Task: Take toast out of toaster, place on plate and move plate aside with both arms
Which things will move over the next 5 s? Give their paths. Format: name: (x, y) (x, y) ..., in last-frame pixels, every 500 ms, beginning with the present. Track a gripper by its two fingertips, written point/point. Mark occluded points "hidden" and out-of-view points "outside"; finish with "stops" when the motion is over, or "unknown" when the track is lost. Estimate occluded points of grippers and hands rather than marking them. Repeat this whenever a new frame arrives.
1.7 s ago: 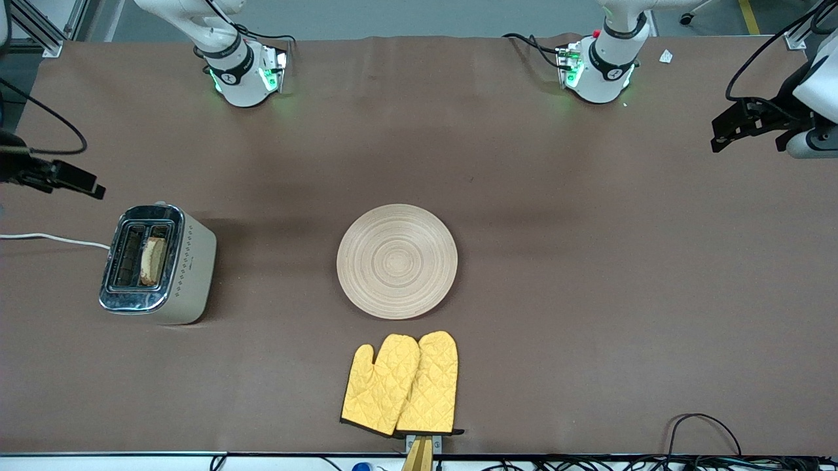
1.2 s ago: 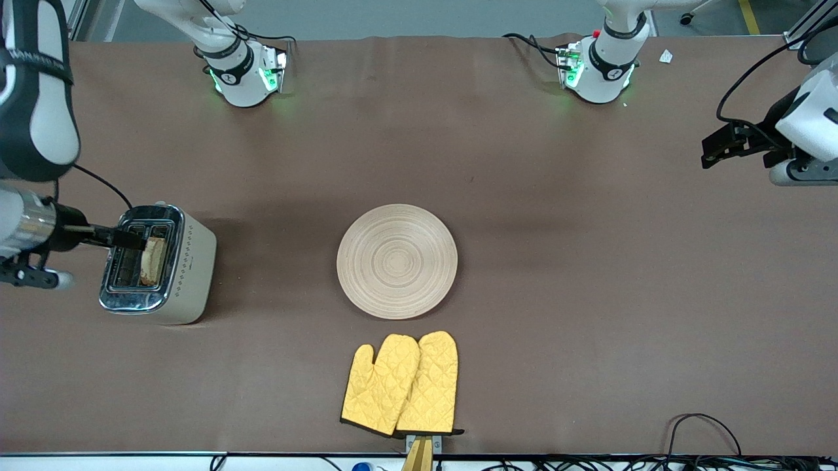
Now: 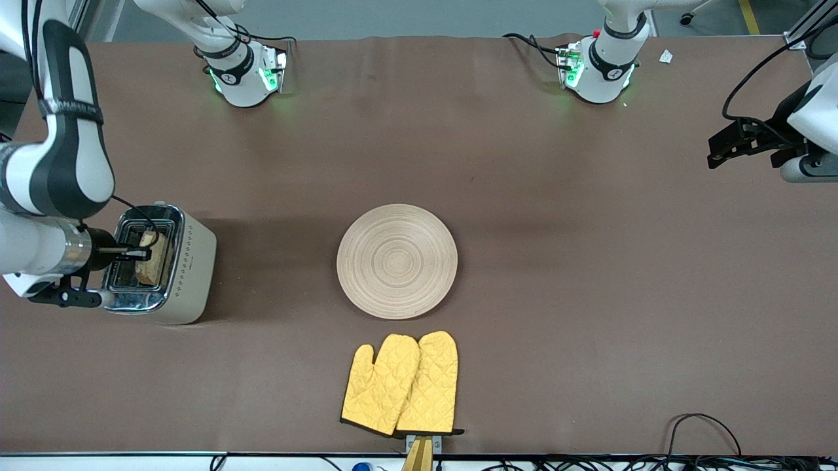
slice of toast: (152, 259) (241, 253) (331, 257) (373, 261) (385, 260) (377, 259) (377, 259) (377, 259) (377, 259) (377, 259) (403, 277)
round wooden plate: (397, 262) (397, 262) (397, 262) (397, 262) (397, 262) (397, 262) (397, 262) (397, 262) (397, 262) (397, 262) (425, 278)
robot's left gripper: (712, 163)/(770, 163) (720, 160)/(780, 159) (723, 159)/(782, 158) (716, 160)/(774, 159) (650, 191)/(693, 195) (593, 228)/(623, 229) (551, 252)/(570, 254) (491, 266)/(503, 273) (457, 268)/(466, 273) (446, 264)/(451, 267) (450, 273)/(451, 274)
robot's right gripper: (143, 254)/(146, 254) (205, 230)/(208, 231) (327, 246)/(330, 247) (394, 257)/(397, 257) (327, 258)/(355, 263) (234, 256)/(275, 262) (109, 237)/(153, 240) (38, 187)/(91, 188) (19, 174)/(75, 176) stops

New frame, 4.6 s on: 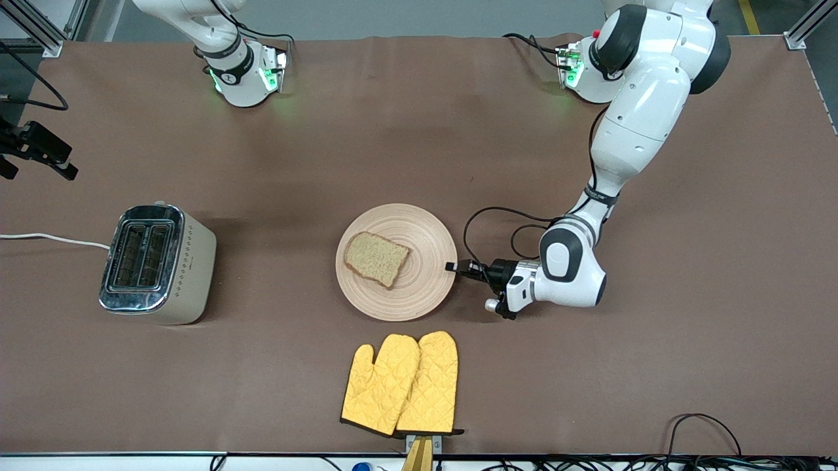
slice of toast: (377, 259) (412, 284) (447, 309) (506, 331) (582, 341) (608, 326) (606, 315) stops
round wooden plate: (397, 262) (435, 284) (474, 307) (536, 326) (612, 336) (635, 319) (629, 308) stops
robot's left gripper: (446, 265)/(448, 266) (456, 282)/(458, 283) (521, 300)/(523, 301) (595, 314)/(596, 314) (670, 317)/(671, 317) (687, 303)/(687, 303) (678, 288)/(679, 289) (712, 287)/(727, 295) (739, 289)/(774, 300) (688, 277)/(729, 281) (651, 242)/(699, 245)
robot's right gripper: (15, 174)/(72, 176) (15, 174)/(72, 176) (12, 173)/(69, 175) outside/(59, 162) stops

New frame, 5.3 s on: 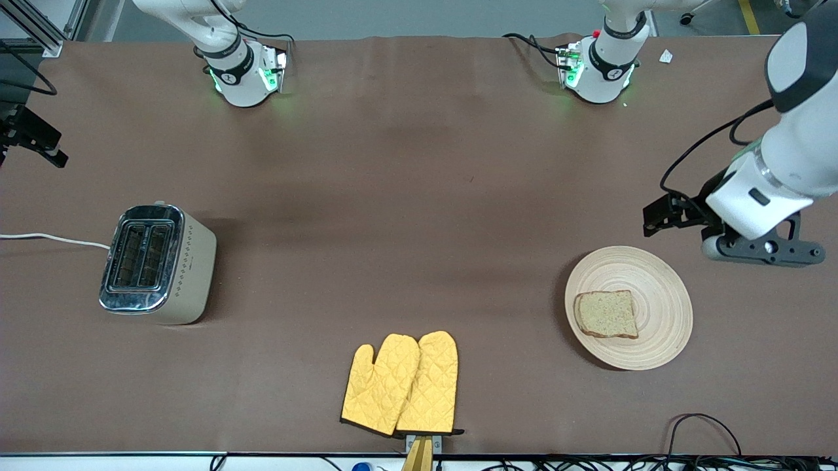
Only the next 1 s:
robot's left gripper: (648, 232)/(701, 237) (680, 178)/(737, 183) (680, 139)/(737, 141)

